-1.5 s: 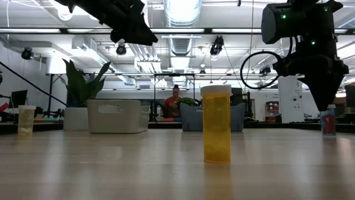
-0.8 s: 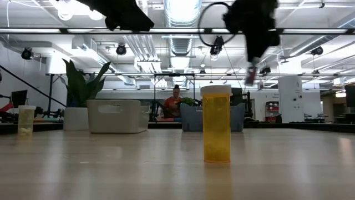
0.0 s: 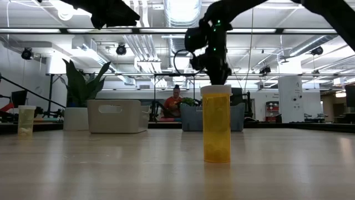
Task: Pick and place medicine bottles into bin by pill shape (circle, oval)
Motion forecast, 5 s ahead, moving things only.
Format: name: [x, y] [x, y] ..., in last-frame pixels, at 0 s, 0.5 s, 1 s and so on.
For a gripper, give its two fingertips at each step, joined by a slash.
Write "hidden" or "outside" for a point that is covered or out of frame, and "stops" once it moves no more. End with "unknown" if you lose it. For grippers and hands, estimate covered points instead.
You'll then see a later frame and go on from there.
robot's left gripper: [135, 22]/[138, 18] [135, 23]/[138, 19] [135, 23]/[138, 19] [135, 23]/[138, 19] [135, 24]/[138, 19] [137, 28]/[140, 23] [138, 30]/[142, 23] [143, 34]/[147, 24] [84, 66]/[93, 59] [32, 90]/[43, 88] [16, 105]/[26, 107]
robot's right gripper: [217, 94]/[218, 94] [213, 107]/[214, 107] [212, 109]/[213, 109] [211, 111]/[213, 111] [211, 86]/[214, 87] [214, 55]/[216, 60] [234, 42]/[231, 47] [249, 24]/[241, 31] [252, 21]/[244, 28] stops

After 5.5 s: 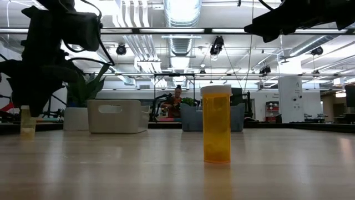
pale yellow pill bottle: [28, 121] [34, 118] [87, 77] [134, 50] [127, 77] [124, 93] hidden hidden hidden hidden hidden
robot's left gripper: [24, 112]/[33, 114] [31, 109]/[37, 109] [84, 70]/[89, 67] [130, 48]/[134, 45] [123, 73]/[126, 73] [120, 89]/[122, 90] [120, 97]/[123, 98] [117, 105]/[120, 106] [115, 109]/[117, 110] [116, 105]/[120, 108] [127, 75]/[131, 75]

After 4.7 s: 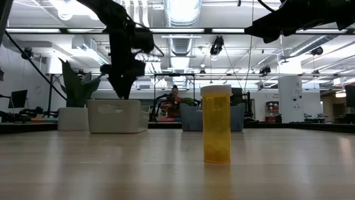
orange pill bottle: [216, 124] [216, 124] [216, 124] [216, 124] [216, 124] [216, 124] [216, 124] [216, 124] [210, 114] [197, 89] [157, 61]
robot's left gripper: [119, 96]/[124, 98] [134, 57]/[139, 54] [159, 5]/outside outside [155, 23]/outside [157, 88]/[156, 76] [199, 124]/[208, 117] [210, 122]/[219, 117] [213, 119]/[218, 117] [195, 87]/[198, 84] [152, 50]/[153, 47]
robot's right gripper: [253, 25]/[245, 31] [255, 28]/[247, 38] [283, 25]/[268, 42] [309, 27]/[285, 44] [308, 18]/[280, 38] [300, 16]/[272, 37] [298, 14]/[271, 35] [294, 17]/[268, 36] [290, 19]/[266, 37] [282, 17]/[261, 34] [269, 14]/[251, 30]

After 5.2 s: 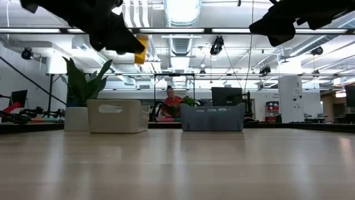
orange pill bottle: [141, 49] [111, 79] [114, 95] [112, 104] hidden hidden hidden hidden hidden hidden hidden
robot's left gripper: [140, 50]/[142, 48] [105, 82]/[105, 83] [115, 97]/[113, 98] [114, 102]/[112, 104] [115, 100]/[112, 103] [135, 65]/[135, 65] [149, 14]/[148, 6] outside outside outside outside
robot's right gripper: [269, 14]/[251, 30] [267, 19]/[250, 32] [266, 20]/[249, 32] [266, 20]/[249, 33] [266, 20]/[249, 33] [266, 21]/[250, 35] [268, 26]/[253, 42] outside/[289, 24] outside outside outside

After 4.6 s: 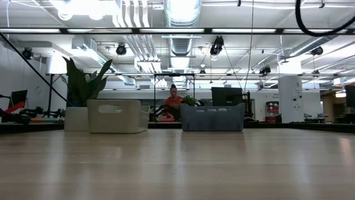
pink pill bottle: hidden hidden hidden hidden hidden hidden [210, 24] [207, 28] [206, 32] [207, 32] [204, 5]
robot's left gripper: outside outside outside outside outside outside [182, 10]/outside [182, 33]/[184, 21] [202, 49]/[205, 38] [205, 47]/[206, 42] [208, 18]/[209, 11]
robot's right gripper: outside outside outside outside outside [311, 49]/[305, 58] [228, 6]/[225, 19] [217, 17]/[215, 27] [217, 19]/[214, 29] [217, 18]/[213, 30] outside

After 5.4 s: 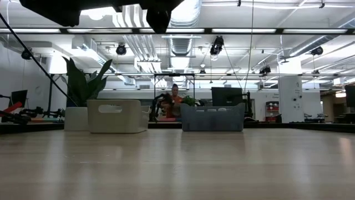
robot's right gripper: outside outside outside outside outside outside outside outside outside outside outside/[232, 4]

